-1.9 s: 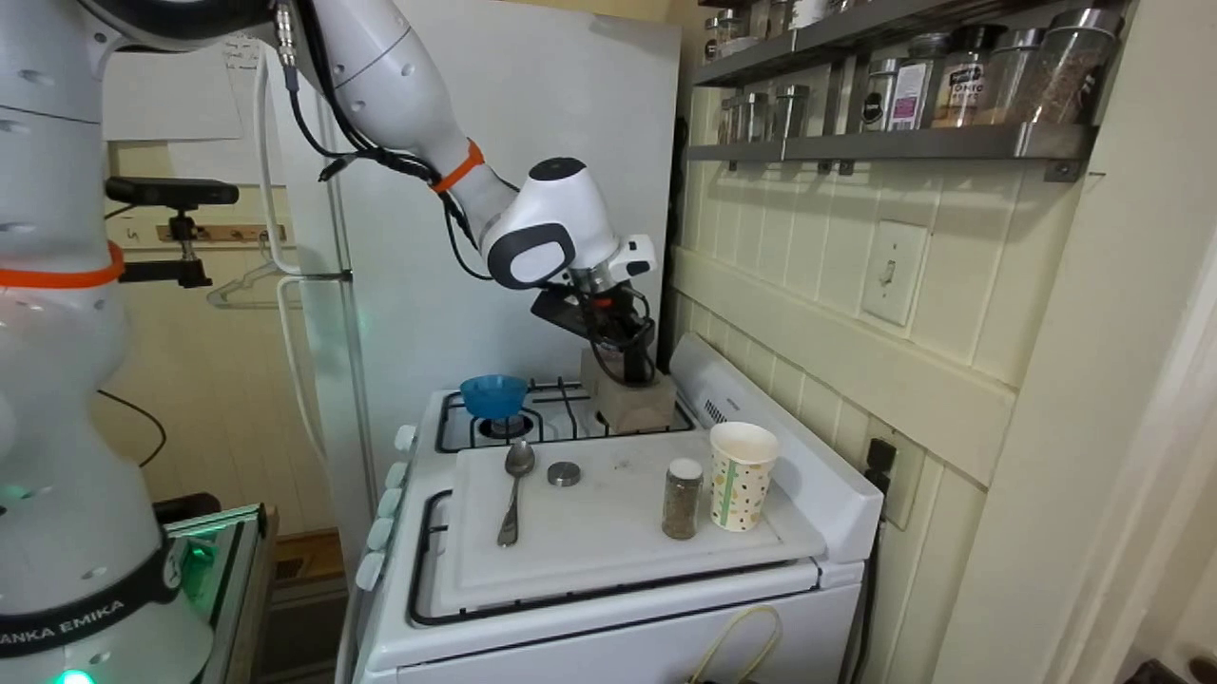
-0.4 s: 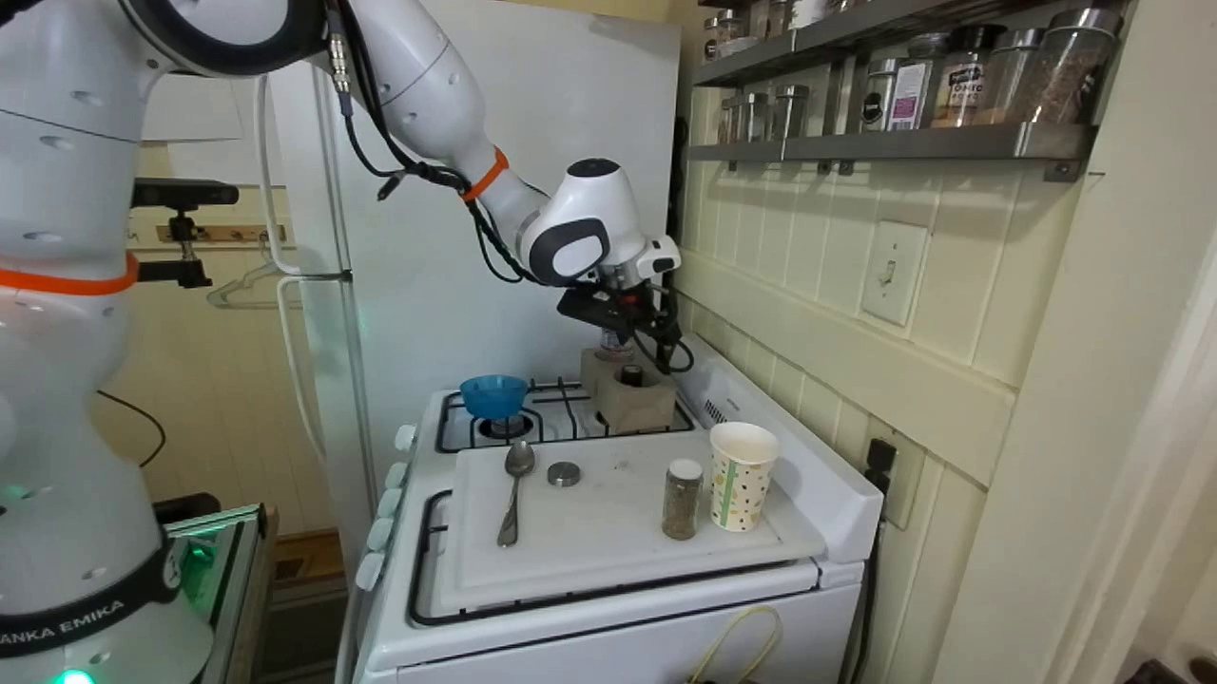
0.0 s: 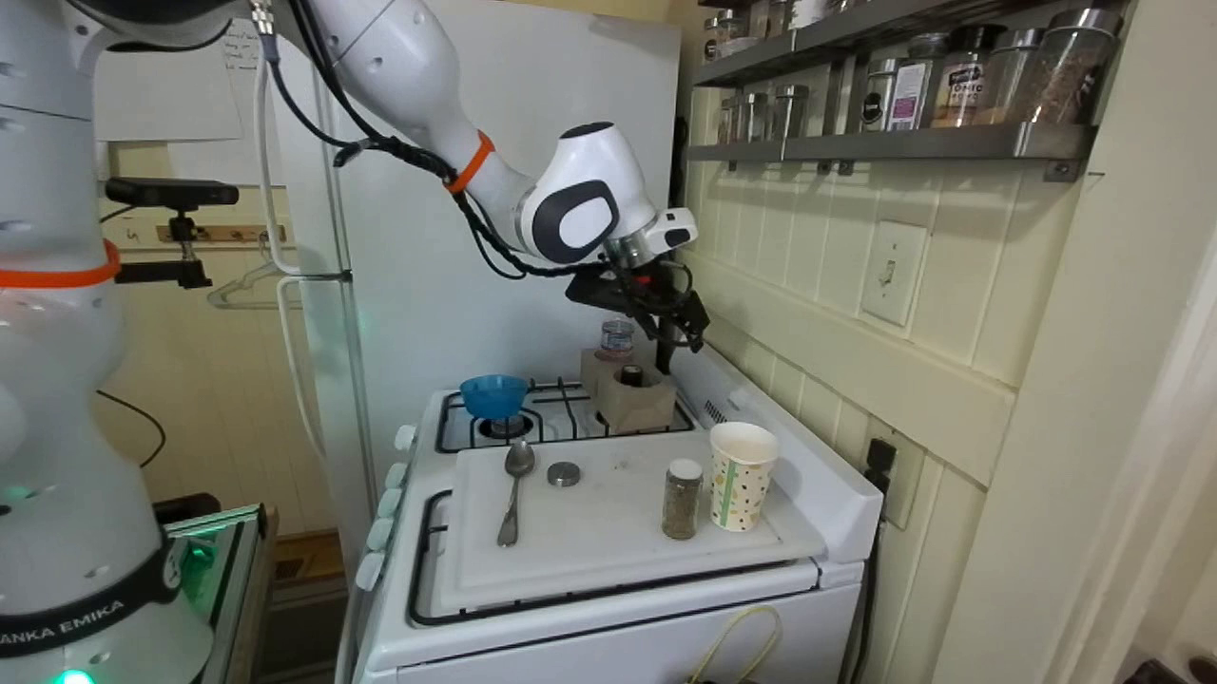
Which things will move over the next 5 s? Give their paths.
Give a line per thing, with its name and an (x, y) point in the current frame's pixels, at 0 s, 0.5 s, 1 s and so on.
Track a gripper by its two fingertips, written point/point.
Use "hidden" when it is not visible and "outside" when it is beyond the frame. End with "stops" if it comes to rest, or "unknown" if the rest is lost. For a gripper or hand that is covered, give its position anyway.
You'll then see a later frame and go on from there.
gripper: (697, 349)/(656, 339) (724, 365)/(688, 351) (768, 362)/(736, 347) (734, 391)/(712, 374) (674, 395)/(655, 375) (635, 399)/(617, 372) (579, 422)/(565, 390) (567, 440)/(552, 407) (574, 472)/(561, 439) (576, 486)/(564, 452) (572, 490)/(561, 459)

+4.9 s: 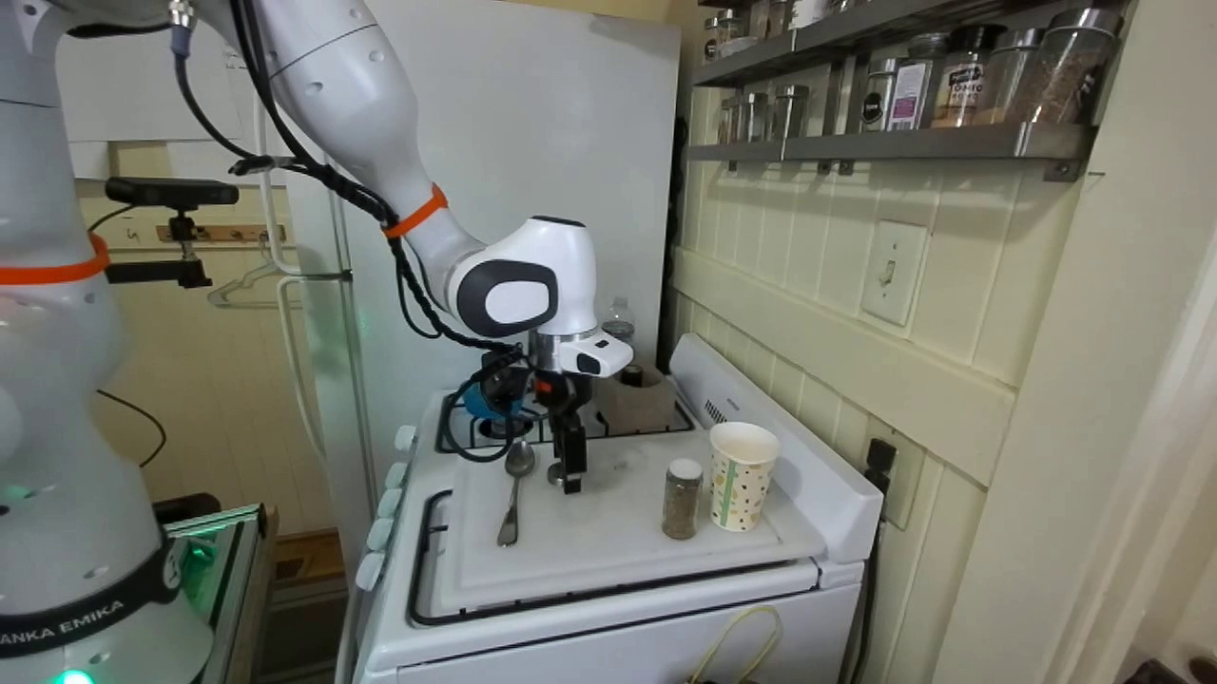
round metal lid: (563, 473) (588, 445) (613, 417) (635, 402) (670, 428) (707, 460) (705, 459) (692, 450) (688, 454) stops
gripper: (573, 490)/(561, 458) (570, 489)/(562, 465) (591, 454)/(582, 439) (653, 418)/(648, 400) (676, 431)/(673, 409) (722, 487)/(720, 461) (713, 478)/(712, 454) (699, 462)/(699, 439) (693, 467)/(694, 444) (691, 475)/(693, 451) (693, 480)/(695, 456)

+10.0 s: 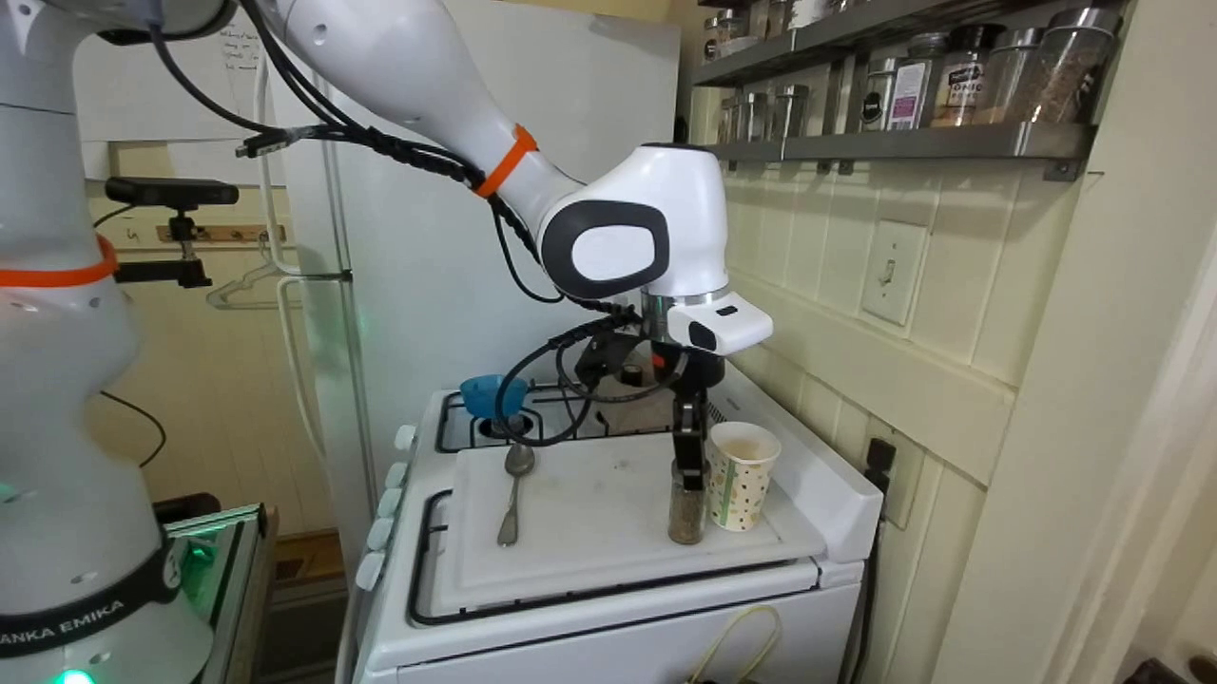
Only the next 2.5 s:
round metal lid: (688, 473) (686, 461) (683, 450) (681, 439) stops
glass spice jar: (687, 503) (684, 492) (681, 480) (679, 469) stops
gripper: (694, 489)/(695, 465) (691, 482)/(691, 458) (689, 471)/(688, 448) (686, 453)/(682, 433) (676, 467)/(670, 436) (682, 460)/(673, 423)

